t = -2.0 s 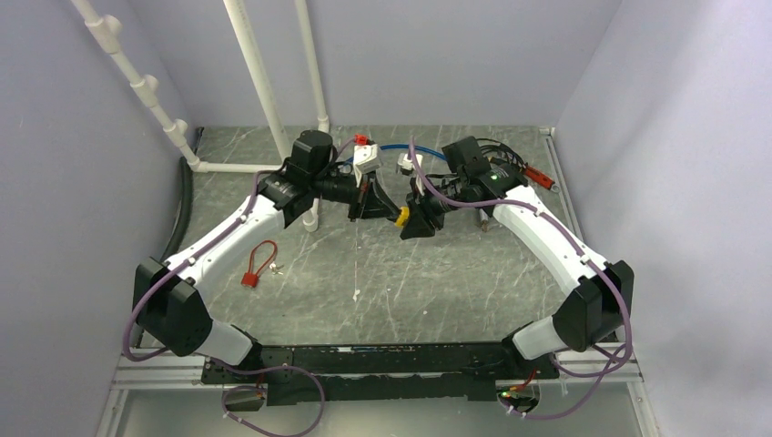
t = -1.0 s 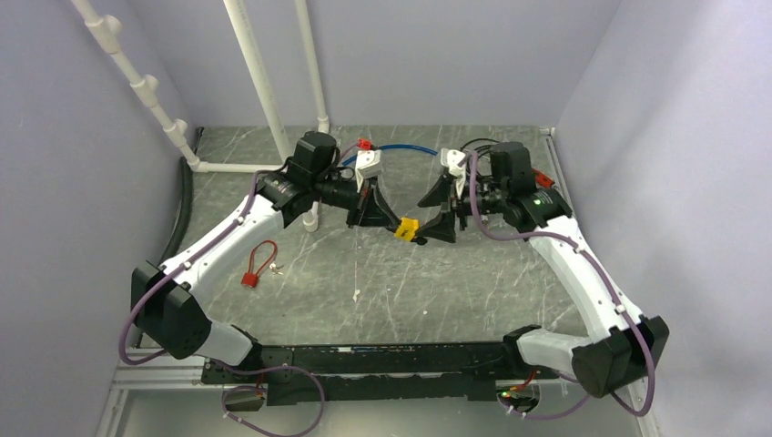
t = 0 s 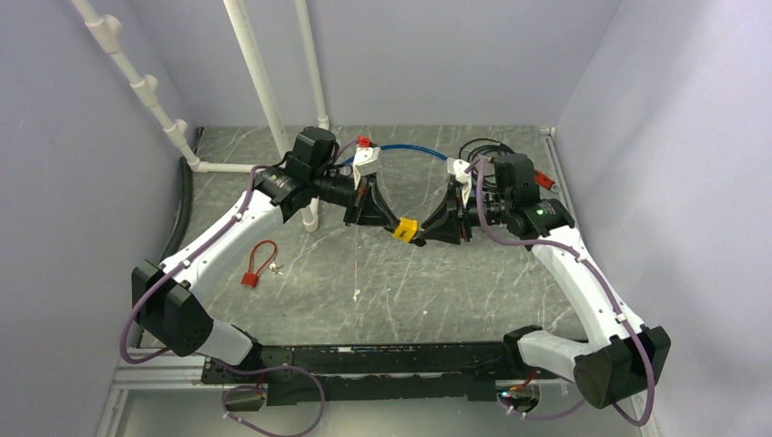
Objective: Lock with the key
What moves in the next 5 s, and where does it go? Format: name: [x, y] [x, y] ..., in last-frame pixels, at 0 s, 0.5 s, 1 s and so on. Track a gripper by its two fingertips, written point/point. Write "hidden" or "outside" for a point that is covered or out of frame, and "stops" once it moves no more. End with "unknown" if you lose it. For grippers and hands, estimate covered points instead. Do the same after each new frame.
yellow padlock: [404, 229] [404, 228] [398, 223] [387, 227] [352, 240] [321, 254] [310, 261] [312, 261] [325, 256] [351, 250] [365, 251]
small silver padlock keys: [421, 241] [421, 240] [426, 243] [427, 246] [395, 255] [350, 279] [342, 282] [349, 282] stops
robot's left gripper: [396, 224]/[396, 224] [396, 223]/[396, 223] [389, 218]/[389, 218] [380, 222]/[380, 222] [345, 237]/[345, 237] [310, 252]/[310, 252] [302, 259]/[302, 259] [302, 258]/[302, 258] [318, 250]/[318, 250] [348, 239]/[348, 239] [358, 243]/[358, 243]
robot's right gripper: [421, 234]/[421, 227] [420, 232]/[420, 232] [429, 238]/[429, 238] [431, 243]/[431, 243] [399, 254]/[399, 254] [349, 282]/[349, 282] [345, 276]/[345, 276] [352, 277]/[356, 266] [365, 251]/[373, 220] [383, 272]/[383, 231] [379, 265]/[380, 228]

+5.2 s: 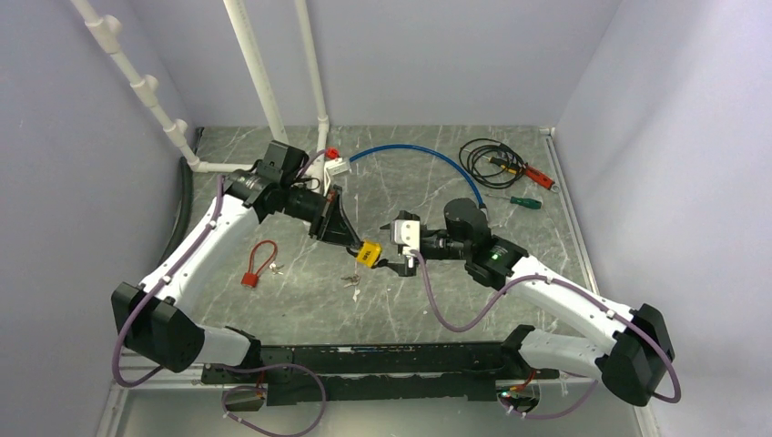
yellow padlock: [367, 254] [371, 259] [372, 261] [373, 263] [373, 266] [366, 271] [354, 277] [341, 283] [328, 290] stops
robot's left gripper: [360, 245]/[360, 245] [364, 249]/[364, 249] [366, 252]/[366, 252] [370, 259]/[370, 259] [371, 257]/[371, 257] [368, 266]/[368, 266] [341, 275]/[341, 275] [327, 282]/[326, 282] [326, 288]/[326, 288] [330, 280]/[329, 284] [340, 258]/[335, 275]
robot's right gripper: [379, 262]/[379, 230] [379, 265]/[378, 236] [379, 268]/[378, 251] [381, 275]/[381, 263] [381, 271]/[383, 258] [378, 240]/[382, 221] [401, 272]/[407, 244] [413, 267]/[424, 239] [419, 261]/[432, 234] [420, 263]/[435, 236] [431, 249]/[450, 227]

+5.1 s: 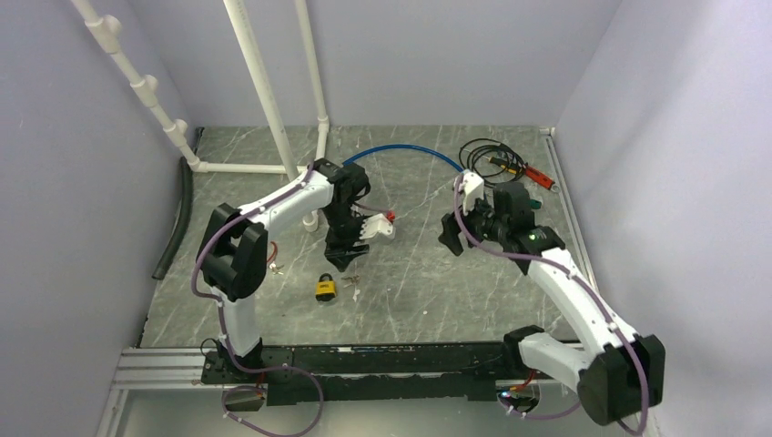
robot's left gripper: [348, 253]/[343, 271] [363, 228]/[364, 249] [367, 220]/[370, 241] [366, 216]/[369, 237] [370, 196]/[375, 220] [378, 166]/[387, 196] [391, 133]/[400, 165] [401, 123]/[407, 146] [412, 131]/[412, 131] [412, 121]/[412, 122] [409, 123]/[409, 123]
robot's right gripper: [440, 237]/[461, 219] [470, 209]/[492, 203] [475, 205]/[490, 203] [474, 201]/[484, 200] [481, 197]/[481, 197] [484, 170]/[485, 170] [480, 171]/[480, 171] [480, 179]/[481, 178] [467, 194]/[481, 185] [455, 197]/[473, 181] [453, 189]/[474, 172]

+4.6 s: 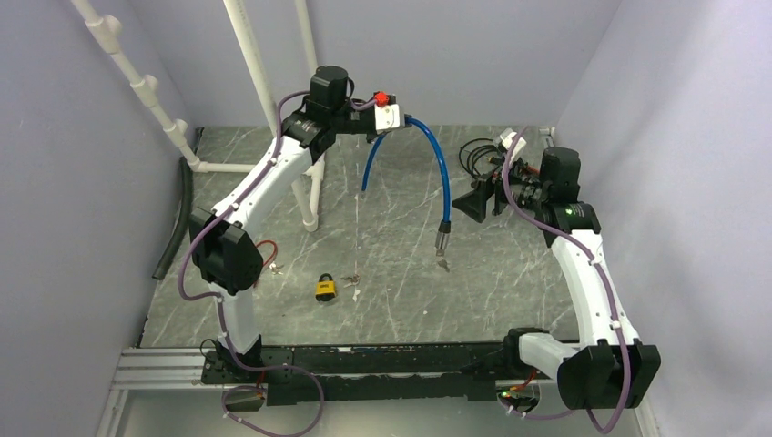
blue cable lock: [416, 168] [413, 167] [411, 167] [412, 163] [414, 163] [422, 162] [430, 144] [439, 126] [446, 113] [453, 106] [458, 98]
robot's left gripper: [411, 123]/[411, 123] [408, 122]/[408, 123] [403, 128]/[403, 128] [405, 127]/[405, 127] [405, 128]/[405, 128] [409, 143]/[409, 144] [400, 143]/[407, 158] [390, 144]/[399, 159] [385, 137]/[397, 150] [386, 140]/[396, 150] [391, 150]/[394, 152]
robot's right gripper: [454, 201]/[471, 184] [451, 189]/[471, 174] [434, 199]/[453, 188] [443, 201]/[452, 199] [449, 199]/[450, 199] [465, 166]/[466, 165] [470, 158]/[470, 157] [481, 142]/[482, 141] [489, 132]/[490, 131] [493, 128]/[493, 127] [495, 121]/[496, 120]

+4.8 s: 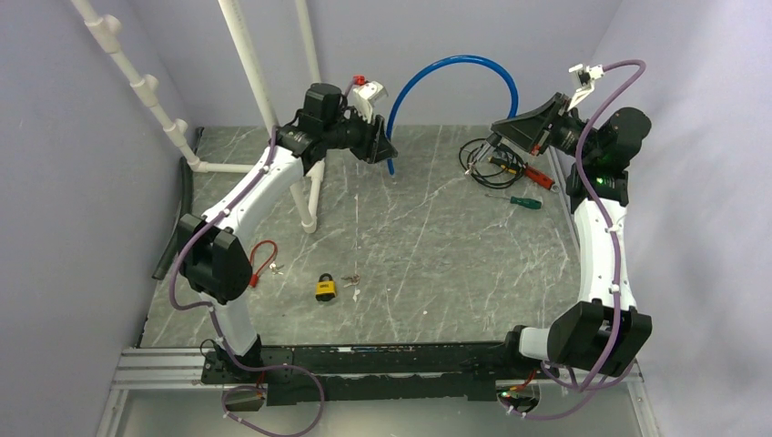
blue cable lock: [456, 103] [463, 88] [466, 88] [468, 87] [471, 87] [473, 86] [476, 86] [479, 85] [481, 85] stops
robot's left gripper: [387, 146]/[395, 153] [407, 133]/[407, 133] [433, 89]/[433, 89] [448, 93]/[448, 93] [453, 98]/[453, 98] [458, 103]/[458, 103] [455, 102]/[455, 102] [452, 100]/[452, 100] [453, 108]/[453, 108] stops

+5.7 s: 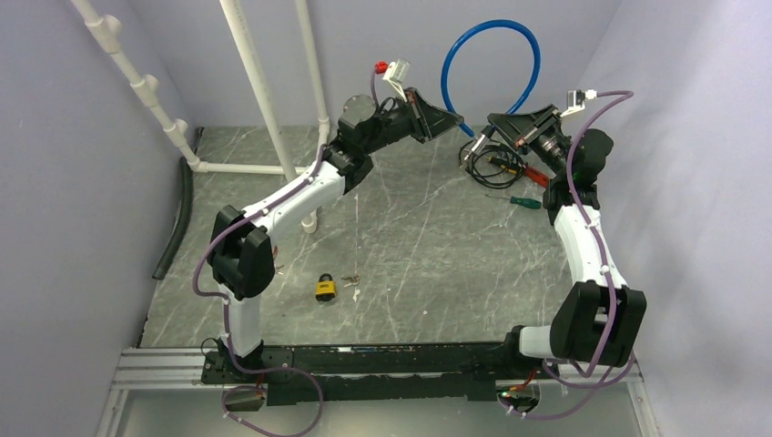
blue cable lock: [490, 83] [486, 95] [482, 106] [478, 118] [475, 129] [471, 141] [467, 153] [463, 164] [459, 176] [456, 187] [452, 199]
robot's left gripper: [463, 120]/[463, 120] [457, 123]/[457, 123] [450, 126]/[450, 127] [443, 122]/[443, 123] [443, 128]/[443, 129] [442, 138]/[443, 138] [431, 176]/[432, 176] [429, 190]/[430, 189] [432, 209]/[433, 208] [440, 226]/[440, 225] [440, 241]/[441, 240]
robot's right gripper: [489, 115]/[490, 116] [485, 117]/[485, 118] [480, 128]/[480, 128] [477, 132]/[477, 132] [468, 136]/[468, 136] [465, 140]/[465, 141] [451, 180]/[452, 185] [443, 182]/[445, 194] [439, 200]/[440, 201] [444, 214]/[446, 216] [443, 221]/[445, 223]

